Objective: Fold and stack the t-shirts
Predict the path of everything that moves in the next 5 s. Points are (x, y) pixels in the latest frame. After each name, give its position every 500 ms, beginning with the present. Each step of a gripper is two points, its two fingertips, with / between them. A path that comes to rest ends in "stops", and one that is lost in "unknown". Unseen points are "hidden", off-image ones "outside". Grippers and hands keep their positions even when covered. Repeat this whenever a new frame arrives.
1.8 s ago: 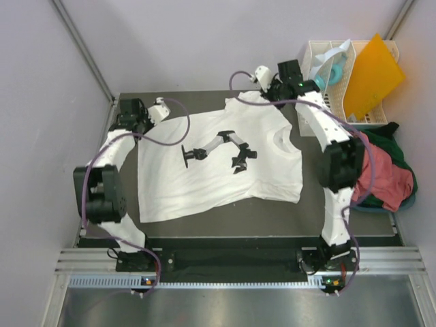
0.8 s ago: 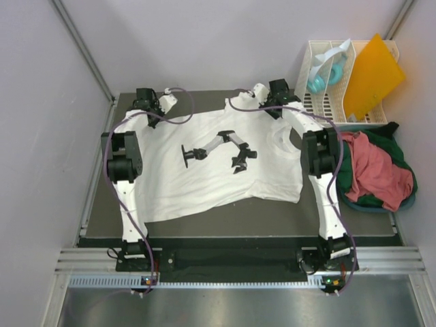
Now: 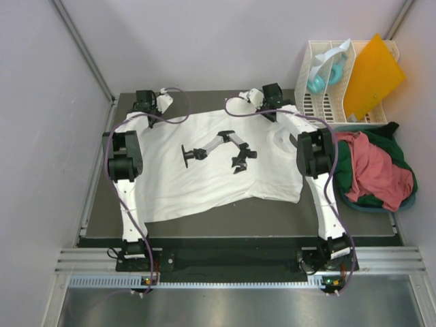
white t-shirt with robot arm print: (219, 158) (219, 158) (219, 158) (219, 158) (219, 158) (219, 157) (219, 157) (219, 157) (220, 161) (222, 171) (222, 173)
robot's left gripper: (148, 120)/(148, 120) (154, 118)/(154, 118) (154, 125)/(154, 125) (142, 124)/(142, 124) (135, 125)/(135, 125) (122, 105)/(122, 105) (142, 129)/(142, 129) (153, 149)/(153, 150) (153, 157)/(153, 157) (148, 188)/(148, 188) (140, 136)/(141, 139)
robot's right gripper: (273, 115)/(273, 115) (272, 115)/(272, 115) (272, 115)/(272, 115) (273, 115)/(273, 115) (280, 113)/(280, 113) (287, 109)/(288, 107) (272, 120)/(279, 102) (266, 136)/(268, 118) (269, 138)/(269, 138) (278, 166)/(277, 163) (269, 134)/(270, 123)

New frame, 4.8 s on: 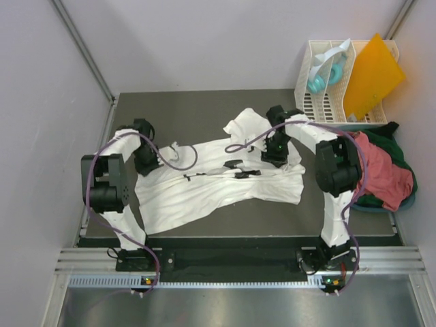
white t-shirt with robot arm print: (222, 173) (222, 173) (222, 173) (222, 173) (222, 173) (222, 172) (216, 170) (216, 165) stops
robot's left gripper: (146, 175)/(146, 176) (139, 130)/(139, 130) (147, 148)/(147, 148) (147, 154)/(147, 154) (147, 161)/(147, 161) (145, 158)/(145, 158) (137, 141)/(137, 141) (139, 135)/(139, 135) (145, 133)/(146, 135) (140, 122)/(144, 130) (137, 128)/(141, 135)
robot's right gripper: (278, 167)/(277, 157) (263, 110)/(263, 110) (259, 124)/(259, 123) (257, 124)/(257, 124) (252, 125)/(252, 125) (253, 120)/(253, 120) (254, 107)/(254, 107) (270, 95)/(270, 94) (273, 93)/(273, 92) (268, 117)/(268, 117) (269, 122)/(269, 122)

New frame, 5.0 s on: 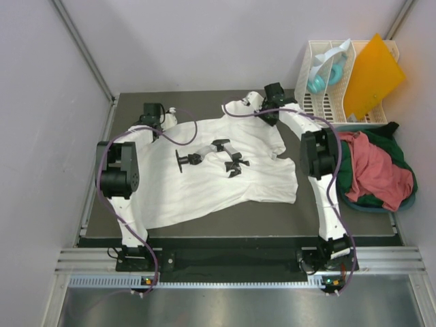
robot's left gripper: (137, 128)/(141, 135) (134, 129)/(138, 137) (133, 130)/(138, 137) (140, 113)/(140, 113) (160, 124)/(160, 124) (155, 122)/(155, 122) (144, 118)/(144, 118) (131, 93)/(132, 94) (143, 156)/(145, 161) (145, 188)/(144, 194) (144, 191)/(144, 197)
robot's right gripper: (269, 122)/(269, 122) (283, 117)/(283, 116) (283, 120)/(289, 112) (278, 115)/(278, 114) (276, 124)/(276, 124) (276, 122)/(276, 122) (277, 122)/(277, 122) (275, 121)/(281, 113) (293, 162)/(296, 149) (302, 192)/(303, 181) (298, 192)/(300, 184)

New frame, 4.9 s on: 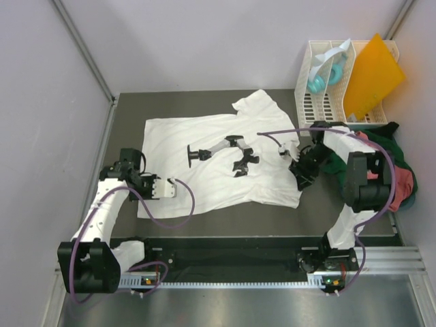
robot's left gripper: (145, 190)/(144, 196) (144, 191)/(143, 198) (145, 196)/(144, 203) (149, 223)/(148, 230) (148, 216)/(148, 221) (147, 214)/(147, 214) (146, 214)/(146, 214) (147, 214)/(147, 214) (147, 215)/(147, 215) (143, 194)/(143, 194) (150, 191)/(150, 191)
robot's right gripper: (299, 190)/(301, 182) (299, 197)/(300, 191) (300, 205)/(302, 198) (300, 201)/(302, 194) (300, 198)/(302, 191) (301, 200)/(303, 192) (297, 201)/(298, 195) (297, 205)/(297, 202) (297, 201)/(297, 201) (305, 159)/(305, 159) (306, 161)/(306, 161)

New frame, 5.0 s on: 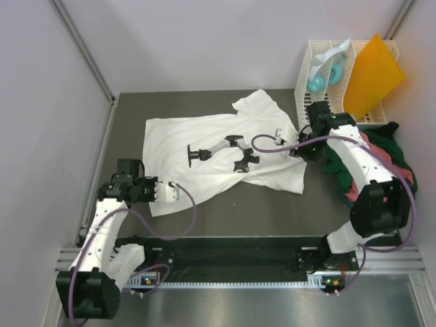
robot's left gripper: (149, 189)/(149, 189) (157, 213)/(155, 222) (158, 207)/(157, 212) (151, 201)/(151, 201) (145, 188)/(145, 188) (138, 194)/(138, 194) (136, 200)/(136, 200) (140, 196)/(140, 196) (141, 190)/(141, 190) (140, 187)/(140, 187) (140, 186)/(140, 186)
robot's right gripper: (306, 160)/(306, 160) (304, 160)/(305, 160) (302, 162)/(302, 161) (303, 154)/(303, 153) (306, 141)/(306, 141) (311, 140)/(311, 140) (308, 139)/(308, 138) (291, 130)/(292, 129) (290, 127)/(290, 127) (288, 130)/(288, 130) (286, 129)/(286, 129)

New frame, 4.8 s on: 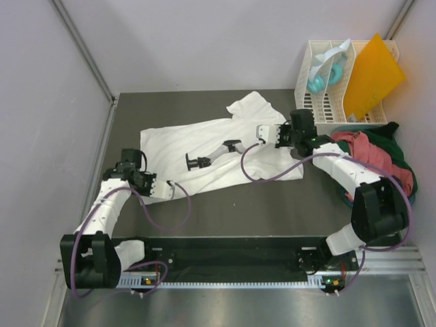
robot's left gripper: (140, 186)/(140, 186) (141, 186)/(141, 186) (141, 187)/(141, 187) (142, 181)/(142, 181) (136, 173)/(137, 184) (133, 156)/(138, 178) (146, 182)/(144, 206) (151, 196)/(148, 218) (148, 182)/(145, 205) (146, 176)/(144, 198) (145, 179)/(143, 193)
robot's right gripper: (287, 131)/(287, 130) (284, 118)/(284, 118) (276, 117)/(276, 117) (274, 119)/(274, 119) (276, 128)/(279, 114) (280, 145)/(281, 139) (287, 169)/(287, 161) (286, 169)/(286, 161) (286, 173)/(285, 165) (288, 176)/(286, 164) (286, 162)/(286, 161)

